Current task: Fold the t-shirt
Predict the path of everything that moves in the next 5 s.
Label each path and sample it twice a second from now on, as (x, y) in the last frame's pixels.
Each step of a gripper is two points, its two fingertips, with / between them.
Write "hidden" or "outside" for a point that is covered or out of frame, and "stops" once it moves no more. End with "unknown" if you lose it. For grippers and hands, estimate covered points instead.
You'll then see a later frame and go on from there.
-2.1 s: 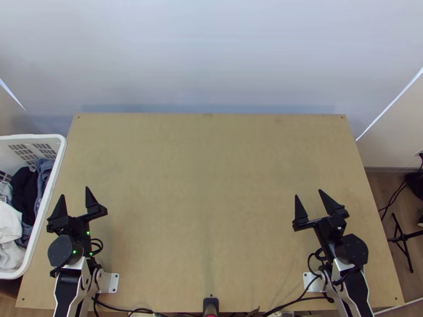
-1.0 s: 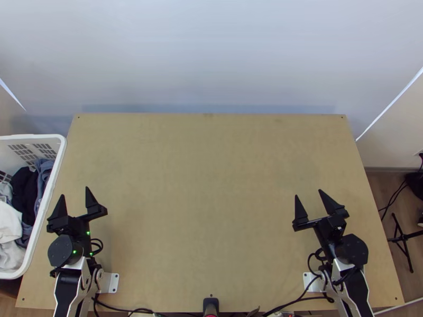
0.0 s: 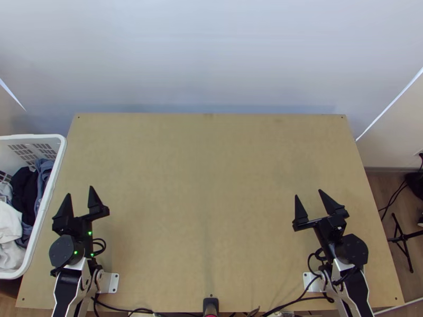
white t-shirt: (7, 234) (7, 234) (7, 234) (7, 234) (7, 234) (7, 234) (7, 234) (7, 234) (6, 228) (12, 208) (38, 196)
robot's left gripper: (75, 195)/(98, 188) (71, 193)/(97, 187) (40, 181)/(76, 178) (13, 175)/(47, 171) outside/(20, 186) outside/(4, 209) outside/(14, 206) (3, 213)/(14, 208) outside outside (68, 136)/(68, 136)

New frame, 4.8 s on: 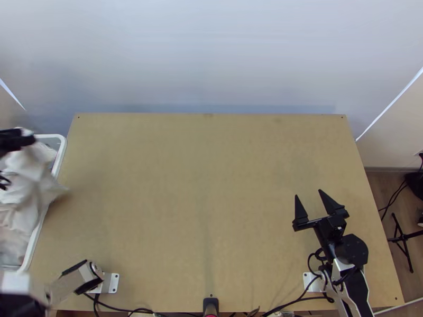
white t-shirt: (23, 192) (61, 203) (99, 215) (144, 217) (152, 213) (144, 209) (140, 205) stops
robot's left gripper: (23, 131)/(23, 131) (127, 154)/(127, 154) (201, 184)/(201, 184) (267, 194)/(267, 194) (221, 164)/(221, 164) (182, 146)/(182, 146) (165, 128)/(165, 128) (150, 144)/(164, 143) (120, 125)/(142, 124) (78, 140)/(106, 137) (47, 165)/(77, 158)

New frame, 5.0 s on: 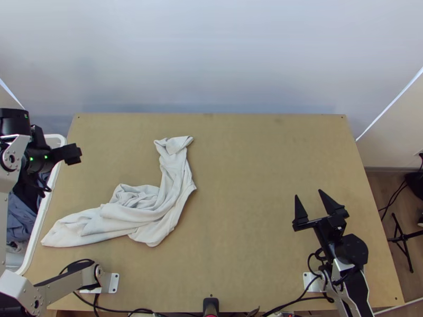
robot's left gripper: (47, 165)/(77, 158) (43, 168)/(72, 158) (43, 171)/(71, 161) (45, 181)/(72, 170) (48, 184)/(74, 173) (49, 185)/(75, 173) (51, 185)/(77, 174) (51, 187)/(77, 176) (51, 189)/(77, 177) stops
robot's right gripper: (293, 196)/(318, 190) (288, 197)/(313, 189) (248, 182)/(270, 169) (187, 164)/(207, 164) (170, 163)/(185, 167) (169, 164)/(184, 167) (172, 171)/(186, 173) (167, 172)/(180, 173) (169, 169)/(181, 169) (164, 167)/(176, 166) (163, 167)/(174, 166)

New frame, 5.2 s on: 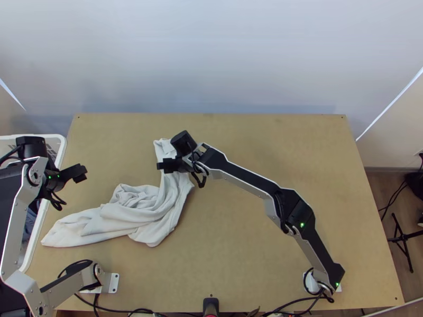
white t-shirt: (137, 204) (137, 204) (134, 205) (132, 205) (132, 205) (133, 205) (133, 205) (133, 205) (131, 206) stops
robot's left gripper: (54, 189)/(80, 178) (55, 191)/(81, 179) (56, 192)/(81, 181) (56, 190)/(82, 178) (57, 191)/(82, 181) (61, 190)/(86, 180) (63, 190)/(88, 180) (66, 189)/(91, 179) (65, 187)/(90, 177) stops
robot's right gripper: (162, 167)/(173, 166) (162, 169)/(173, 168) (165, 167)/(165, 166) (137, 167)/(137, 167) (143, 169)/(165, 164) (167, 155)/(182, 155) (165, 156)/(178, 157) (162, 159)/(164, 159) (138, 153)/(138, 153) (118, 179)/(124, 176) (133, 165)/(147, 156)

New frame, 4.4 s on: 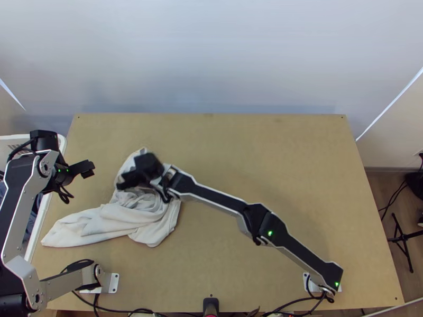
white t-shirt: (128, 207) (129, 207) (129, 206) (130, 206) (130, 206) (130, 206) (133, 206) (139, 206) (147, 207) (154, 207) (154, 207)
robot's left gripper: (62, 185)/(87, 175) (64, 184)/(89, 174) (65, 186)/(90, 176) (66, 185)/(91, 175) (67, 188)/(91, 178) (66, 187)/(90, 177) (65, 185)/(90, 175) (64, 181)/(89, 171) (64, 181)/(89, 171) (67, 178)/(92, 170) (72, 171)/(98, 164)
robot's right gripper: (121, 174)/(123, 173) (125, 171)/(139, 162) (155, 156)/(165, 147) (155, 170)/(166, 163) (150, 164)/(161, 155) (161, 179)/(173, 173) (178, 183)/(178, 183) (197, 187)/(197, 187) (213, 197)/(219, 193) (206, 174)/(215, 169) (195, 163)/(203, 160)

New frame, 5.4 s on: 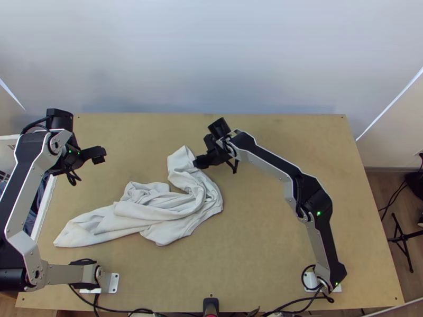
white t-shirt: (154, 207) (154, 207) (154, 207) (154, 207) (154, 207) (155, 205) (161, 200) (173, 193) (184, 186) (188, 178) (186, 170)
robot's left gripper: (73, 170)/(99, 162) (74, 171)/(99, 164) (74, 173)/(99, 165) (74, 172)/(100, 165) (77, 172)/(102, 164) (77, 171)/(103, 164) (85, 168)/(111, 162) (112, 159)/(137, 157) (134, 182)/(155, 188) (142, 188)/(162, 193) (155, 164)/(155, 164)
robot's right gripper: (195, 167)/(203, 164) (196, 171)/(204, 168) (194, 174)/(203, 171) (191, 175)/(199, 171) (194, 173)/(196, 173) (198, 162)/(198, 162) (215, 130)/(215, 130) (255, 116)/(255, 116) (262, 130)/(262, 131) (259, 134)/(260, 134) (264, 128)/(264, 128)

